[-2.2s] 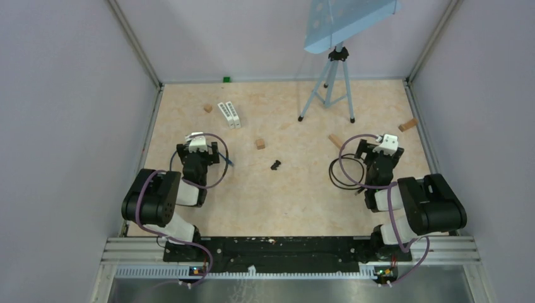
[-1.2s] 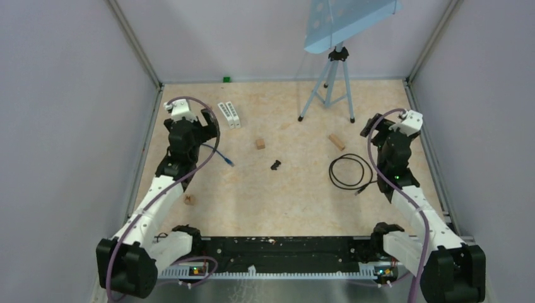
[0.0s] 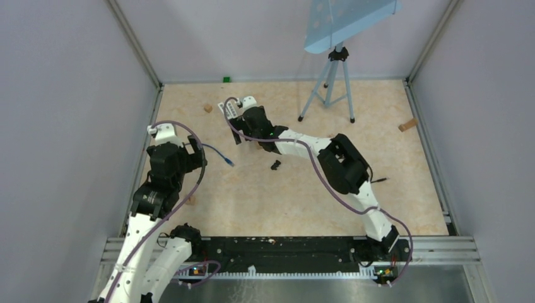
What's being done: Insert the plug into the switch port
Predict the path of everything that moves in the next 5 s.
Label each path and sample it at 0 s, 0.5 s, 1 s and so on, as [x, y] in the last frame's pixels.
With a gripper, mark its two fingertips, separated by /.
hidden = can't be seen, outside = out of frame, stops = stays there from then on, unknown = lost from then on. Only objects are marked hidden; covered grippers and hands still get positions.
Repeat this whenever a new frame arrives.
white network switch: [234, 115] [234, 115] [234, 115] [234, 115] [234, 115] [237, 115] [253, 116] [281, 140] [290, 178] [288, 187] [287, 191]
robot's right gripper: [234, 135]/[254, 126] [227, 128]/[245, 120] [225, 130]/[243, 120] [233, 134]/[248, 124] [226, 121]/[241, 112] [233, 123]/[236, 121] [252, 123]/[256, 120] [282, 152]/[287, 151] [289, 187]/[293, 188] [287, 196]/[304, 199] [293, 196]/[308, 195]

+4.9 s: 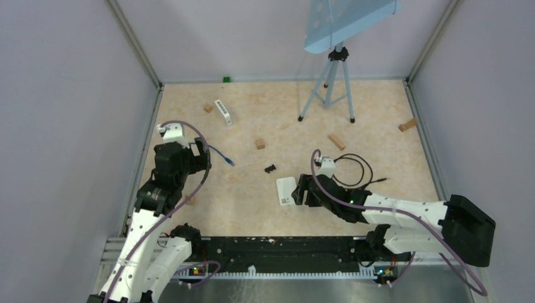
black ethernet cable: [351, 172] [351, 172] [351, 172] [351, 172] [351, 172] [350, 172] [341, 169] [333, 166] [324, 161] [309, 146] [310, 125]
robot's left gripper: [180, 158]/[205, 153] [180, 158]/[205, 153] [183, 158]/[208, 154] [188, 158]/[212, 155] [190, 158]/[214, 156] [190, 158]/[214, 156] [190, 158]/[214, 156] [190, 156]/[214, 153] [219, 146]/[238, 148] [233, 156]/[247, 158] [267, 166]/[277, 173]
robot's right gripper: [293, 194]/[309, 194] [271, 202]/[287, 200] [287, 187]/[306, 186] [307, 188]/[326, 188] [325, 169]/[346, 173] [326, 172]/[340, 173] [330, 169]/[331, 169] [334, 159]/[335, 159] [322, 159]/[322, 159] [314, 144]/[315, 144] [321, 116]/[321, 116]

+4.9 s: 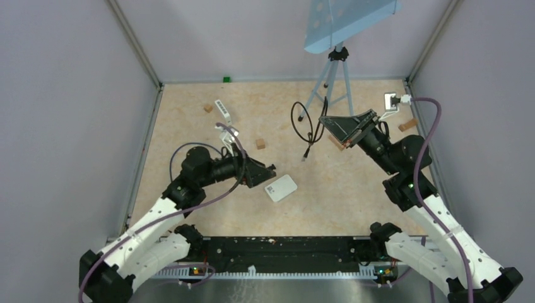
black ethernet cable: [310, 126] [310, 125] [308, 128] [307, 135] [300, 149] [301, 161] [301, 170] [310, 195] [312, 208] [313, 211] [322, 211]
robot's left gripper: [265, 165]/[275, 172] [290, 161]/[302, 169] [301, 157]/[312, 163] [309, 162]/[309, 162] [273, 146]/[273, 146] [275, 152]/[275, 152] [268, 149]/[268, 149] [281, 161]/[281, 161] [287, 177]/[287, 177] [285, 182]/[285, 182] [269, 166]/[274, 190]
robot's right gripper: [321, 116]/[321, 116] [324, 111]/[324, 111] [323, 113]/[323, 113] [326, 122]/[325, 122] [375, 137]/[384, 139] [343, 150]/[352, 147] [329, 160]/[338, 153] [312, 158]/[320, 143] [298, 178]/[299, 157] [288, 181]/[288, 178] [301, 179]/[301, 178]

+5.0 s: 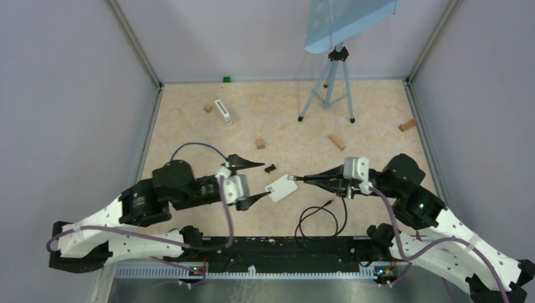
black ethernet cable: [323, 211] [328, 220] [290, 212] [281, 238] [282, 249] [283, 251] [283, 249] [282, 246] [281, 244] [284, 238] [292, 217]
robot's left gripper: [265, 166]/[271, 191] [255, 175]/[260, 203] [230, 157]/[242, 179] [234, 180]/[239, 209] [245, 197]/[246, 214] [245, 202]/[245, 212] [245, 208]/[245, 208] [250, 206]/[250, 206] [247, 206]/[247, 206] [249, 204]/[249, 206] [248, 174]/[261, 202]
robot's right gripper: [303, 178]/[303, 177] [312, 174]/[313, 172] [272, 163]/[273, 161] [257, 199]/[258, 197] [256, 206]/[257, 204] [256, 211]/[256, 209] [256, 218]/[257, 206] [250, 214]/[253, 200] [252, 206]/[252, 204] [253, 204]/[254, 203] [293, 172]/[294, 171]

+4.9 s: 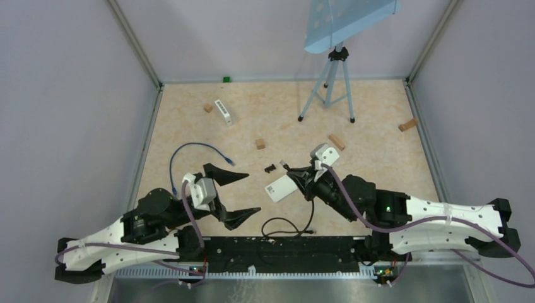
black ethernet cable: [291, 216] [301, 221] [297, 233] [298, 239] [298, 239] [298, 239] [298, 236] [300, 230] [302, 226] [300, 221] [295, 220]
robot's left gripper: [250, 176]/[261, 206] [241, 173]/[260, 187] [246, 162]/[266, 169] [258, 160]/[276, 171] [265, 174]/[280, 183] [271, 175]/[285, 185] [268, 172]/[282, 184] [263, 160]/[274, 177] [273, 162]/[279, 169] [277, 170]/[279, 172] [278, 176]/[278, 176]
robot's right gripper: [289, 171]/[290, 170] [298, 173]/[299, 173] [298, 197]/[299, 197] [301, 210]/[302, 209] [301, 209]/[302, 208] [304, 208]/[305, 208] [299, 202]/[300, 202] [296, 187]/[297, 187] [284, 180]/[285, 179] [282, 178]/[283, 177] [278, 185]/[284, 173]

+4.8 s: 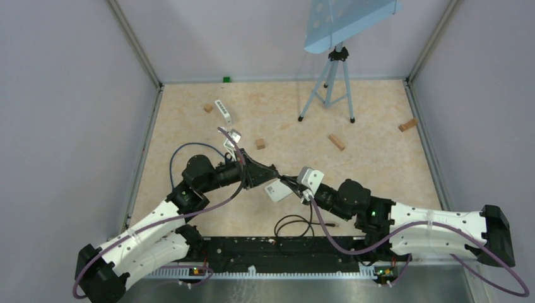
black ethernet cable: [298, 219] [287, 220] [280, 223] [279, 224] [281, 222] [289, 218] [304, 203] [323, 179] [336, 166] [340, 176] [339, 183]
robot's left gripper: [278, 173]/[278, 173] [267, 190]/[267, 190] [261, 214]/[261, 214] [260, 220]/[260, 220] [261, 192]/[259, 226] [245, 167]/[255, 189] [245, 170]/[263, 174] [244, 172]/[263, 174] [250, 171]/[268, 174] [260, 179]/[274, 183] [267, 180]/[278, 184]
robot's right gripper: [282, 177]/[282, 176] [275, 200]/[280, 184] [266, 223]/[265, 209] [261, 223]/[260, 220] [269, 209]/[269, 207] [279, 194]/[280, 192] [293, 193]/[293, 192] [312, 170]/[313, 168] [305, 163]/[305, 162] [294, 201]/[294, 200] [293, 212]/[294, 211]

